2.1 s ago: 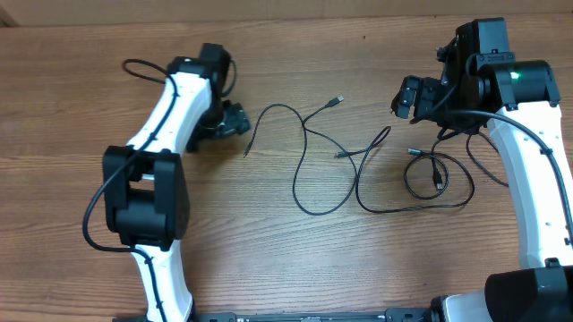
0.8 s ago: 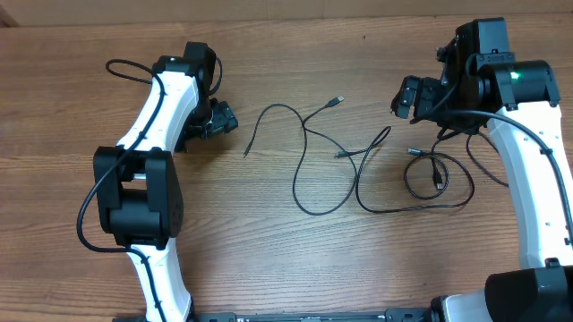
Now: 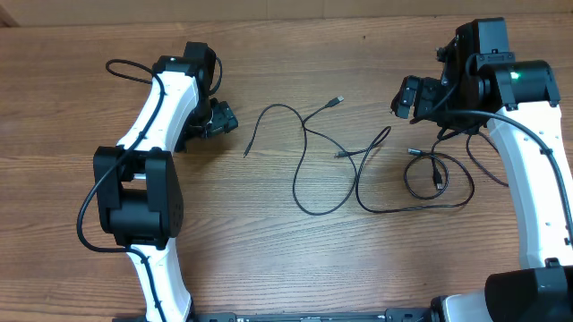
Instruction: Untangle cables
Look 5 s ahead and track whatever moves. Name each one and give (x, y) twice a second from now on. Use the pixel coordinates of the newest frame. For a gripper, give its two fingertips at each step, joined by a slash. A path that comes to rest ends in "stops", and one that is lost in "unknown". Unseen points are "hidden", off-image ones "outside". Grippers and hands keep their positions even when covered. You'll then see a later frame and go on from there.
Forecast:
robot's right gripper: (396, 107)/(441, 118) (396, 107)/(441, 118) (389, 104)/(434, 115) (363, 110)/(400, 115) (326, 135)/(359, 129) (312, 145)/(327, 140) (307, 139)/(322, 135) (312, 141)/(335, 135) (296, 158)/(315, 153) (288, 162)/(305, 158) (299, 156)/(309, 155)

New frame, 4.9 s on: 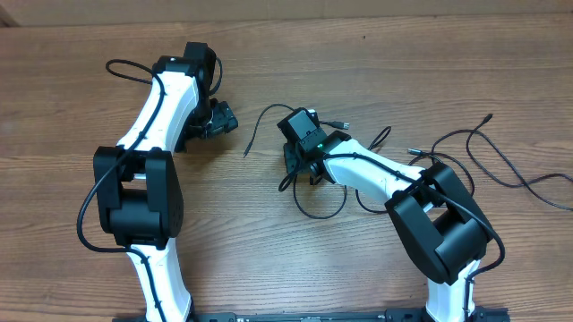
black USB cable: (304, 159) (304, 162) (322, 140) (347, 147) (358, 157) stops
robot's right gripper: (295, 157)/(312, 155) (302, 155)/(302, 155) (338, 95)/(338, 95) (417, 98)/(433, 102) (405, 102)/(451, 116) stops

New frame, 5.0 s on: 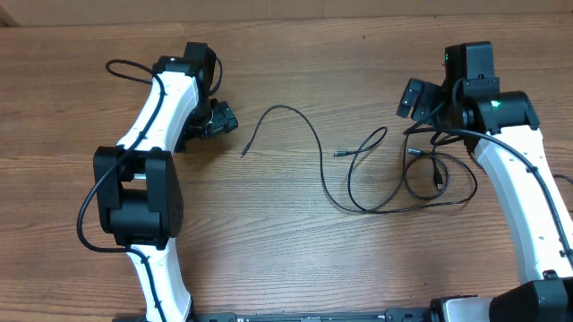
robot's left gripper: (188, 149)/(225, 133) (188, 149)/(225, 133) (188, 149)/(225, 133) (188, 149)/(225, 133) (163, 117)/(206, 93) (138, 126)/(186, 97) (148, 83)/(200, 72) (174, 116)/(219, 114) (182, 166)/(224, 166) (179, 183)/(222, 183) (163, 190)/(208, 189)

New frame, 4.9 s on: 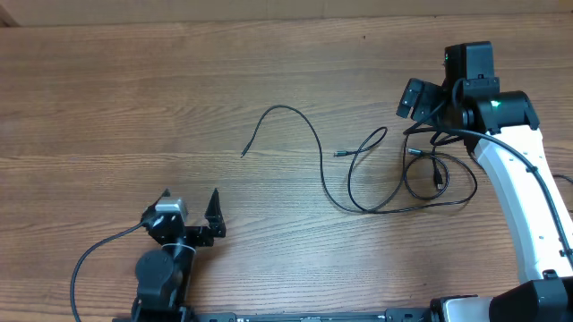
robot's left gripper: (170, 193)/(214, 191) (152, 191)/(198, 187) stops
robot's right gripper: (405, 102)/(451, 117) (405, 102)/(451, 117) (405, 102)/(451, 117) (405, 102)/(451, 117) (405, 102)/(451, 117) (405, 102)/(451, 117) (405, 102)/(451, 117) (405, 102)/(451, 117) (405, 102)/(451, 117) (406, 102)/(451, 116) (430, 90)/(481, 107)

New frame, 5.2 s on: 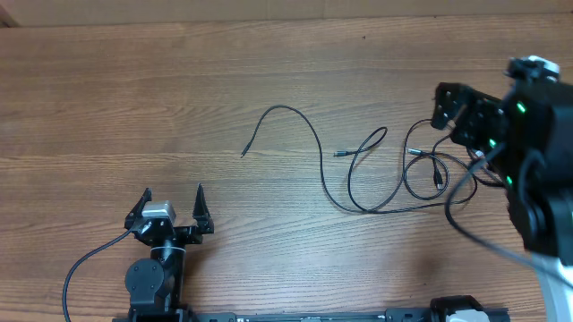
robot's right gripper: (444, 92)/(497, 109) (511, 140)/(571, 162) (528, 198)/outside (502, 223)/(557, 238) (506, 191)/(560, 196) (456, 177)/(520, 171) (415, 176)/(465, 172) (410, 181)/(459, 177) stops

